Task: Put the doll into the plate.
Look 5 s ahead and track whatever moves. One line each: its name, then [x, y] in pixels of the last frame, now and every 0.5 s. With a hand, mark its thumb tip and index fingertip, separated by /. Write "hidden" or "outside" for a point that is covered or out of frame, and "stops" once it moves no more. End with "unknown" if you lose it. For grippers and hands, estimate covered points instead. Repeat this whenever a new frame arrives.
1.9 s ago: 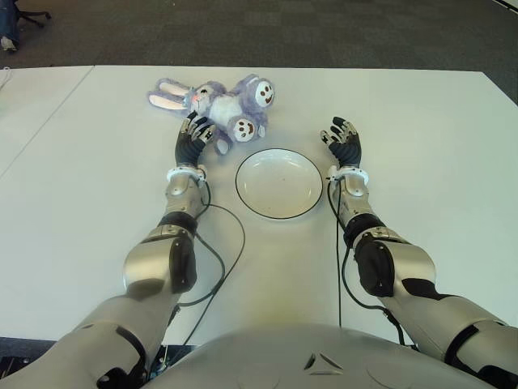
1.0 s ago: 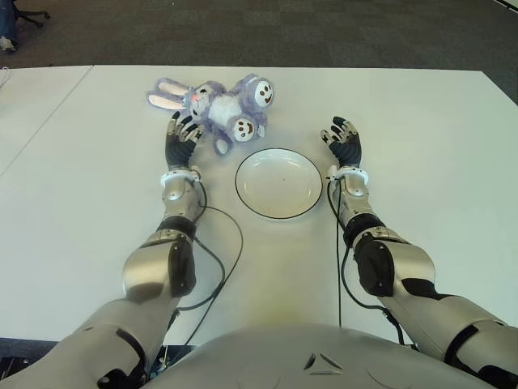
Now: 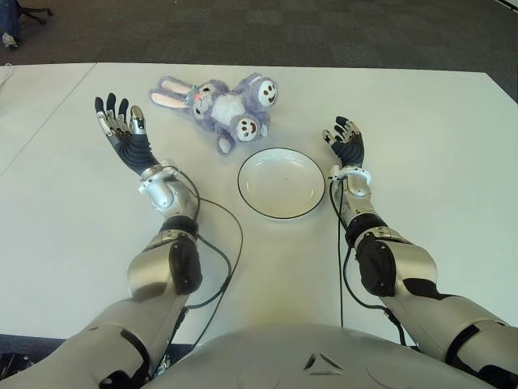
left robot hand: [136, 108]/[98, 99] [159, 100]/[118, 82] [192, 92]/[165, 56] [219, 84]/[207, 36] [219, 98]/[216, 48] [201, 117]/[210, 69] [195, 125]/[210, 87] [190, 131]/[209, 98] [199, 142]/[219, 108] [212, 143]/[233, 115] [222, 149]/[244, 119]

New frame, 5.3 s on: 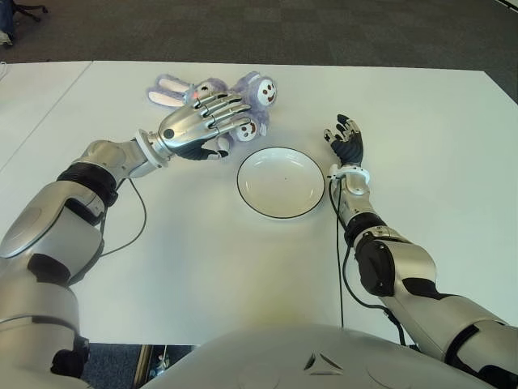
purple plush rabbit: [223, 109] [223, 109] [223, 106] [219, 105] [218, 105] [218, 105] [217, 104] [217, 104] stops
left robot hand: [227, 153]/[250, 121] [234, 157]/[257, 121] [257, 163]/[276, 129] [259, 166]/[275, 128] [262, 165]/[276, 129] [261, 164]/[277, 129] [259, 160]/[276, 128] [256, 156]/[274, 126] [254, 153]/[272, 128] [250, 149]/[269, 125] [247, 141]/[268, 118]

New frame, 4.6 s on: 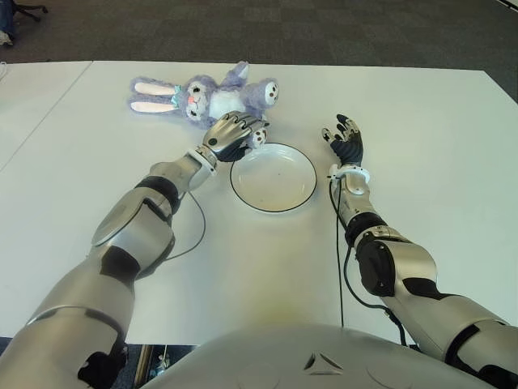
purple plush rabbit: [216, 103] [215, 100] [214, 99] [214, 98] [233, 100] [252, 103] [270, 105] [276, 107] [278, 108] [281, 107] [287, 106]
left robot hand: [249, 148]/[269, 124] [247, 139]/[268, 116] [245, 134]/[266, 113] [244, 130]/[265, 109] [253, 111]/[274, 88] [262, 91]/[284, 66] [267, 73]/[293, 46] [270, 71]/[300, 45] [272, 69]/[304, 45] [275, 67]/[308, 43] [281, 65]/[318, 38]

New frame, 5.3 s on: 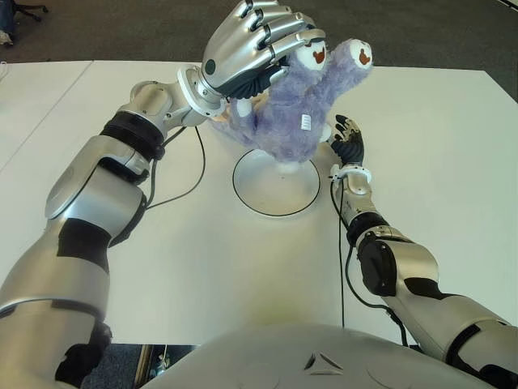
purple plush rabbit: [291, 106] [303, 117] [305, 134] [302, 142] [300, 150] [299, 157] [299, 164] stops
left robot hand: [286, 64]/[325, 36] [298, 70]/[342, 43] [296, 92]/[342, 69] [289, 100]/[334, 73] [290, 107]/[330, 80] [292, 113]/[328, 88] [293, 124]/[327, 95] [286, 149]/[332, 96] [286, 152]/[330, 94] [285, 151]/[327, 88] [270, 115]/[300, 28]

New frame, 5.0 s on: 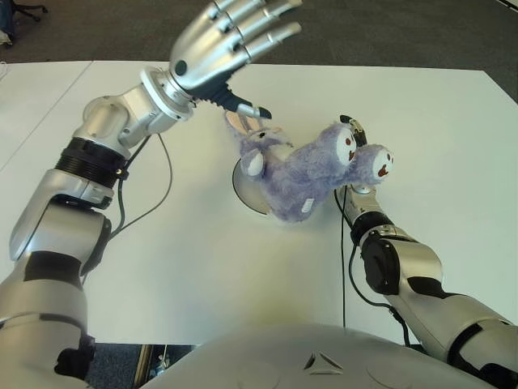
left robot hand: [270, 115]/[300, 28] [236, 68]/[219, 0] [231, 71]/[199, 26] [242, 101]/[213, 70] [248, 122]/[223, 106] [234, 118]/[214, 110] [221, 114]/[207, 111] [219, 115]/[205, 112] [218, 116]/[203, 113] [228, 123]/[205, 112] [233, 127]/[207, 112]

